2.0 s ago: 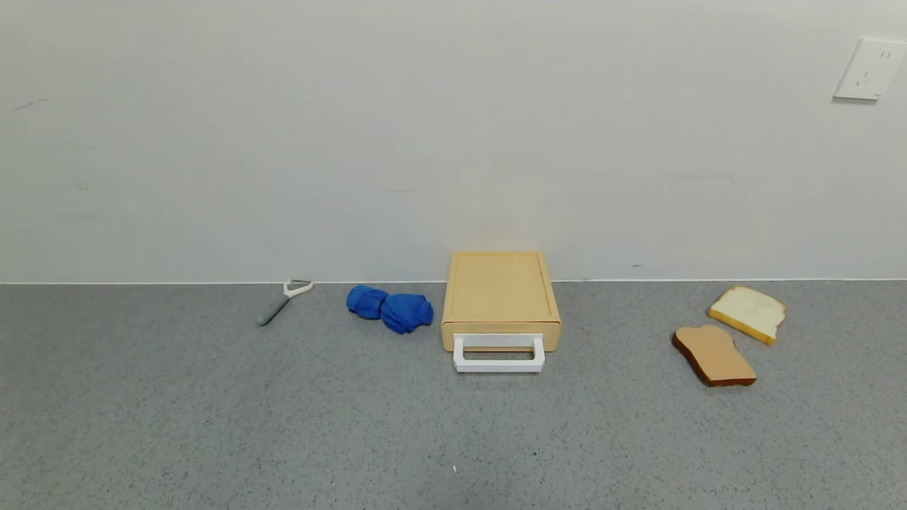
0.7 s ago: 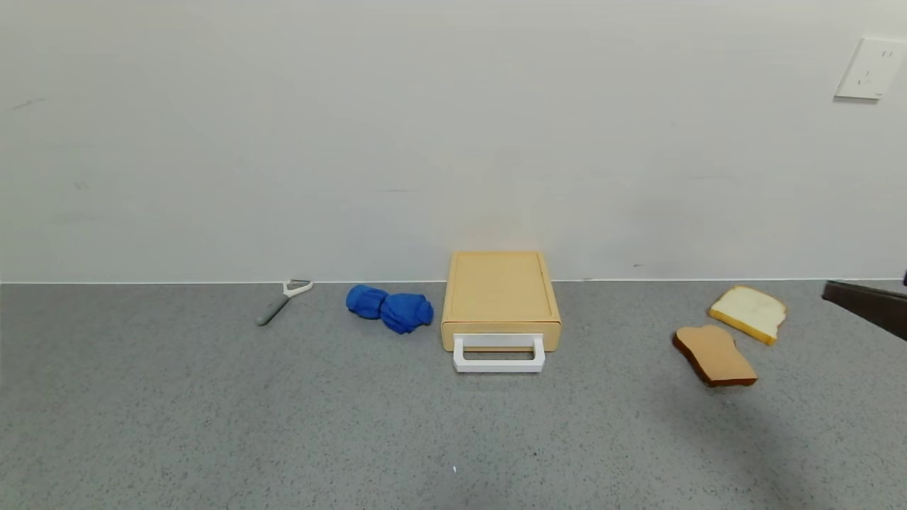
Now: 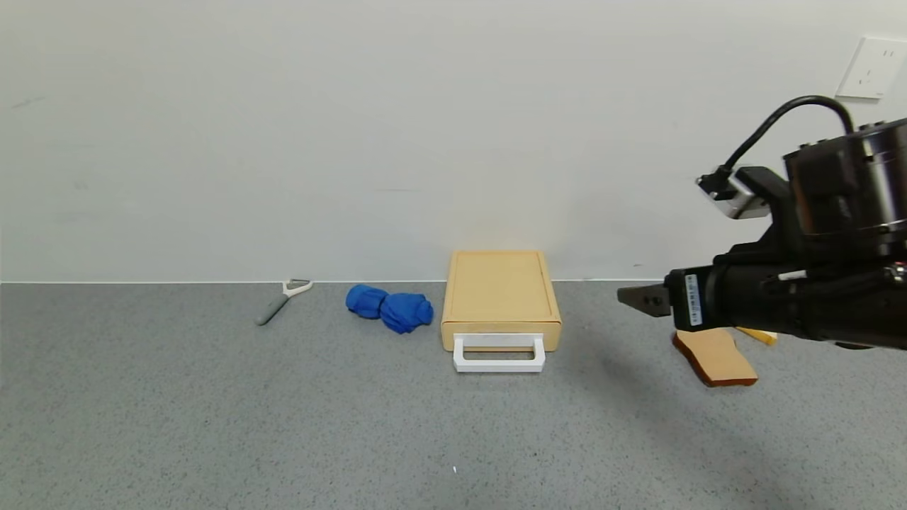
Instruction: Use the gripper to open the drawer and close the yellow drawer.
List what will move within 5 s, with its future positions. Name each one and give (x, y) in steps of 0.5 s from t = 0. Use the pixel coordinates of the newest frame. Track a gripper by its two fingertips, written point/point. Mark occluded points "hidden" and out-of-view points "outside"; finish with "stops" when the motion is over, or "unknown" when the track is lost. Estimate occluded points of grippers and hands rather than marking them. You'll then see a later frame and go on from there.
robot's right gripper: (619, 298)/(693, 287) (546, 322)/(612, 315) (518, 347)/(581, 349) (501, 350)/(563, 357) (492, 352)/(552, 362) (494, 353)/(552, 363) (493, 352)/(550, 363) (491, 357)/(548, 367) (493, 370)/(551, 378) (493, 385)/(554, 392) (495, 385)/(556, 391)

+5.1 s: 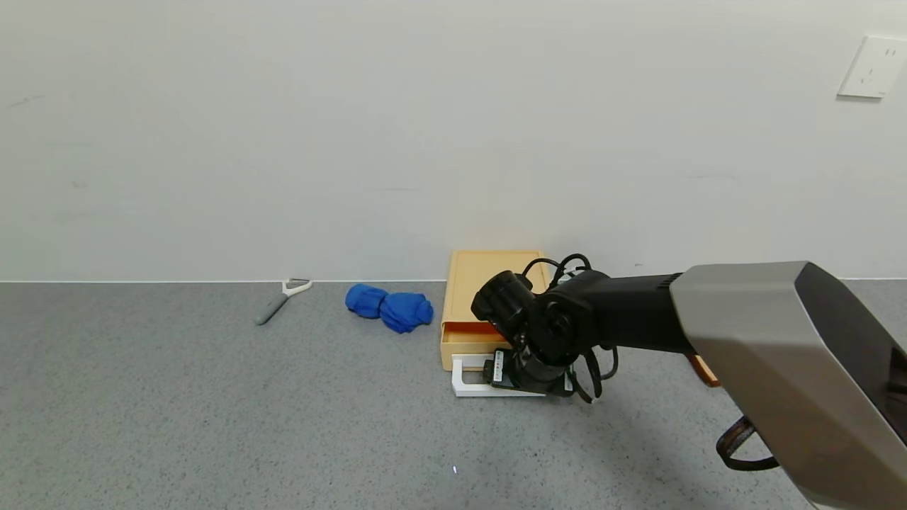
yellow drawer with white handle: (502, 329) (502, 331) (503, 345) (506, 358) (506, 373) (506, 382) (506, 396) stops
robot's right gripper: (495, 384)/(556, 391) (492, 390)/(553, 395) (498, 413)/(562, 417) (505, 434)/(573, 435) (501, 451)/(572, 454) (500, 467)/(573, 473) (500, 475)/(575, 480) (497, 468)/(575, 472) (517, 422)/(603, 420) (611, 347)/(691, 354) (666, 306)/(729, 315)

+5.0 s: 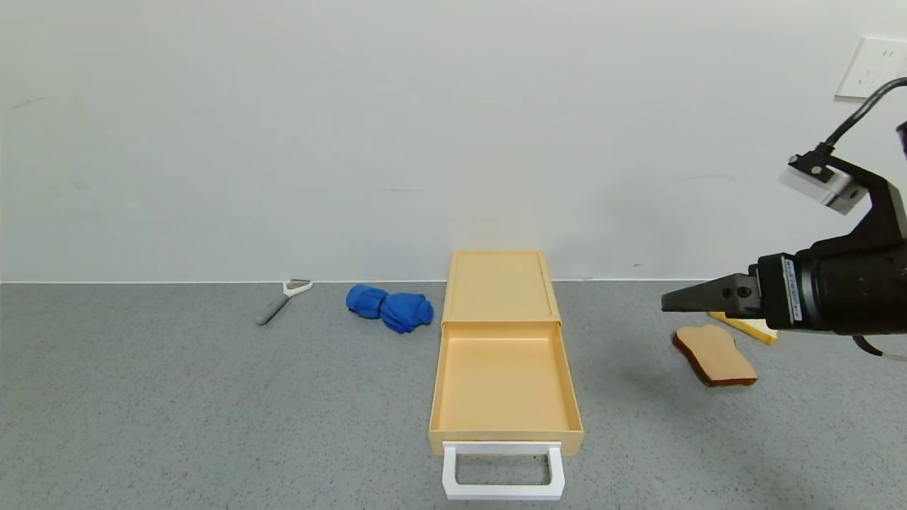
robot's right gripper: (666, 306)/(729, 315) (673, 308)/(733, 315) (675, 310)/(735, 317) (646, 324)/(714, 334) (560, 384)/(640, 395) (522, 440)/(604, 449) (496, 470)/(577, 475) (489, 480)/(573, 488) (482, 480)/(562, 489) (480, 479)/(560, 490) (476, 482)/(558, 497)

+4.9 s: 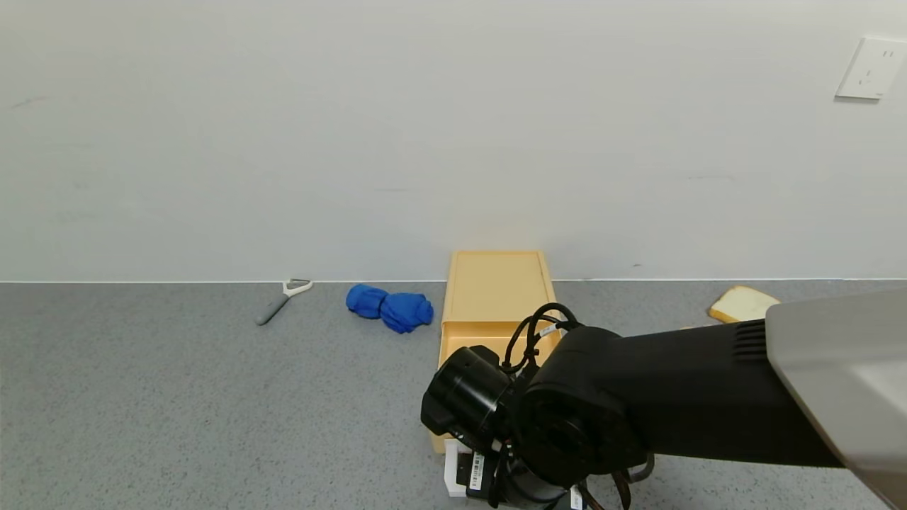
yellow drawer with white handle: (506, 397) (506, 397) (506, 397) (506, 397) (506, 397) (506, 397) (506, 396) (505, 389) (505, 381) (506, 372) (504, 360)
robot's right gripper: (477, 482)/(558, 496) (471, 493)/(555, 508) (474, 489)/(558, 508) (469, 496)/outside (467, 492)/outside (467, 484)/(546, 508) (465, 475)/(542, 498) (464, 462)/(539, 483) (462, 453)/(536, 472) (467, 434)/(539, 454) (468, 420)/(537, 438)

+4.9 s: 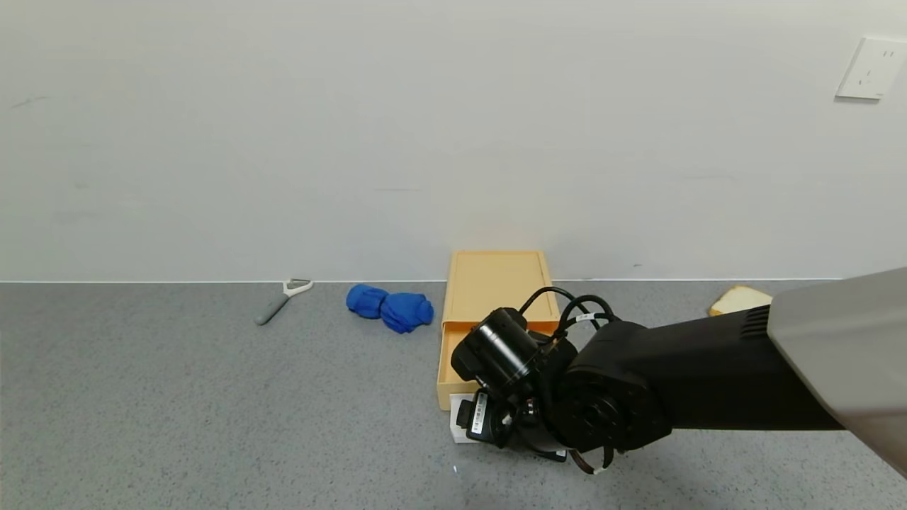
yellow drawer with white handle: (505, 361) (503, 353) (503, 346) (503, 338) (502, 327) (502, 318) (501, 311) stops
robot's right gripper: (467, 421)/(537, 439) (467, 409)/(535, 425) (469, 402)/(535, 417) (471, 390)/(535, 404) (472, 378)/(533, 391) (473, 367)/(532, 379) (476, 356)/(533, 368) (474, 353)/(533, 365) (497, 329)/(569, 334) (604, 305)/(685, 305) (831, 362)/outside

